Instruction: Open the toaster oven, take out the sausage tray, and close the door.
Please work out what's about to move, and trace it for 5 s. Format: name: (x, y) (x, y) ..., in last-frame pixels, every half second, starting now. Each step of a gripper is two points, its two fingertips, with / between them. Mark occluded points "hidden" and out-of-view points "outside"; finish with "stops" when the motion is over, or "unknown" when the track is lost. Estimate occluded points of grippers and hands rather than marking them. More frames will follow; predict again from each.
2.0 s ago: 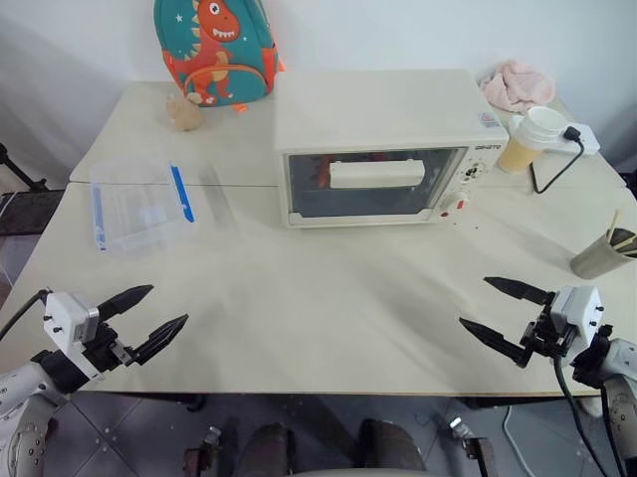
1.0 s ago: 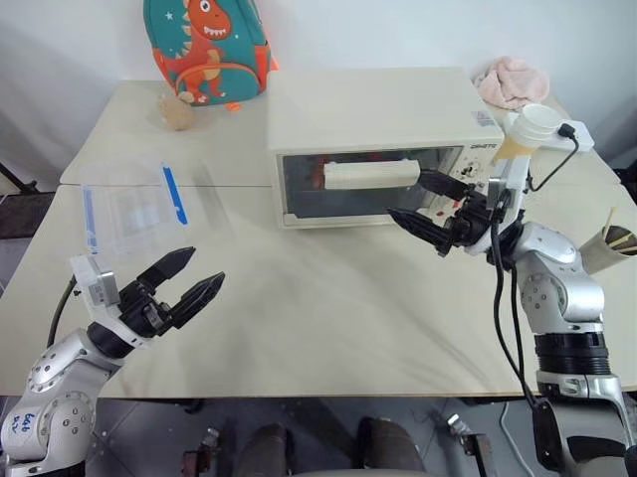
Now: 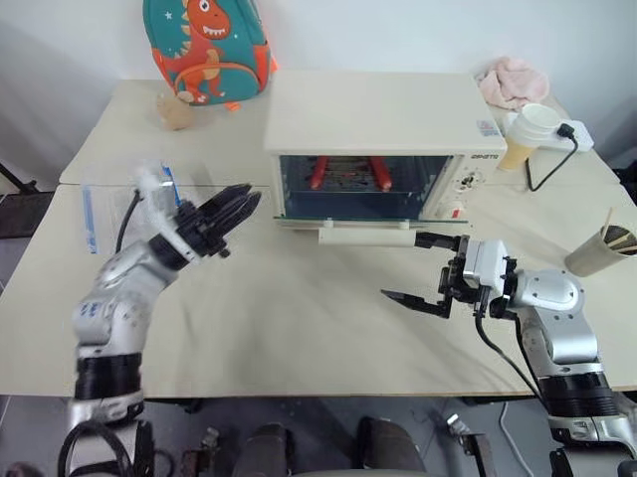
glass oven door with white handle: (363, 221) (369, 224) (367, 247) (352, 264) (352, 264) (349, 265) (347, 265) (345, 265) (348, 265) stops
white toaster oven: (376, 149) (384, 150) (384, 151) (370, 150) (371, 149) (367, 149) (362, 149) (360, 149) (365, 149) (373, 149) (371, 149)
ridged metal baking tray: (350, 170) (356, 170) (357, 171) (345, 171) (346, 170) (343, 171) (340, 172) (340, 183) (347, 210) (359, 227) (363, 247)
red sausage: (320, 168) (326, 168) (326, 168) (315, 169) (316, 168) (312, 169) (308, 170) (308, 182) (314, 212) (324, 231) (327, 254)
red sausage: (379, 170) (386, 171) (385, 171) (374, 170) (376, 169) (372, 170) (369, 171) (368, 181) (377, 211) (390, 228) (394, 245)
left gripper: (251, 185)/(261, 193) (288, 200)/(290, 205) (305, 232)/(306, 237) (283, 264)/(285, 267) (244, 257)/(247, 260) (241, 252)/(243, 256) (237, 248)/(240, 252) (237, 246)/(240, 250) (223, 250)/(226, 254) (224, 272)/(226, 275) (265, 260)/(272, 265)
right gripper: (397, 236)/(380, 291) (403, 241)/(386, 293) (452, 252)/(428, 300) (463, 222)/(430, 266) (380, 180)/(361, 221) (366, 183)/(354, 209) (352, 187)/(348, 197) (347, 202)/(347, 206) (353, 236)/(354, 241) (367, 254)/(368, 258) (374, 275)/(376, 279)

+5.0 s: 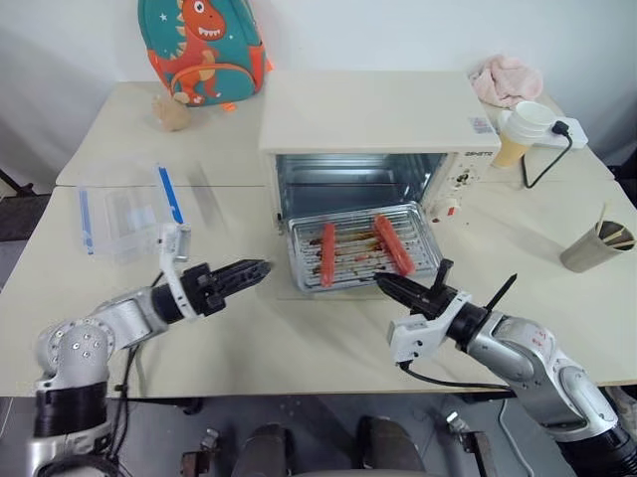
glass oven door with white handle: (352, 264) (352, 264) (352, 264) (352, 264) (352, 264) (352, 264) (350, 263) (352, 238) (355, 189) (361, 189) (367, 189)
ridged metal baking tray: (363, 247) (353, 253) (352, 248) (343, 257) (285, 257) (206, 266) (144, 265) (153, 258) (171, 275) (293, 307) (366, 297)
red sausage: (327, 254) (318, 260) (316, 259) (305, 267) (252, 271) (177, 287) (120, 293) (132, 283) (144, 298) (253, 316) (332, 297)
red sausage: (394, 245) (384, 246) (385, 244) (372, 250) (315, 243) (240, 246) (179, 241) (187, 236) (207, 254) (325, 310) (404, 313)
left gripper: (265, 260)/(272, 265) (303, 261)/(297, 268) (299, 259)/(297, 263) (287, 265)/(287, 269) (235, 274)/(236, 278) (161, 295)/(163, 299) (105, 305)/(108, 309) (117, 295)/(120, 299) (128, 306)/(130, 310) (230, 313)/(229, 317) (315, 289)/(312, 292)
right gripper: (374, 275)/(376, 279) (368, 278)/(370, 282) (365, 280)/(367, 284) (363, 288)/(363, 304) (378, 291)/(373, 325) (417, 286)/(415, 304) (440, 280)/(440, 283) (430, 247)/(430, 252) (438, 202)/(437, 206) (459, 289)/(453, 313) (482, 308)/(468, 358)

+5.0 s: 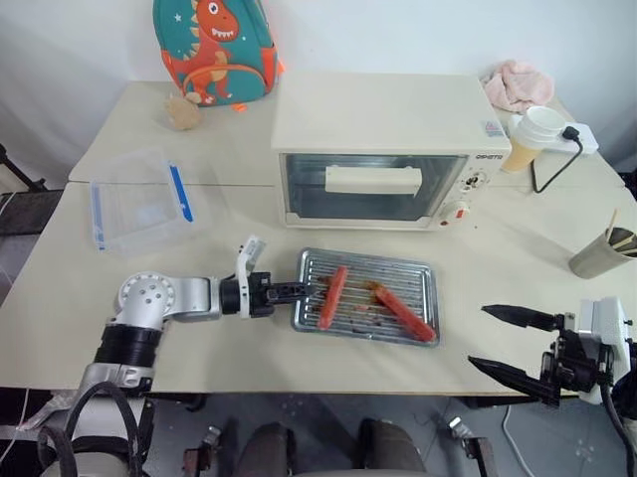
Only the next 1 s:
red sausage: (332, 297) (352, 303) (351, 305)
left gripper: (315, 289)/(312, 292) (320, 289)/(311, 295) (178, 272)/(198, 302)
right gripper: (482, 308)/(468, 358) (494, 311)/(476, 358) (480, 293)/(466, 342)

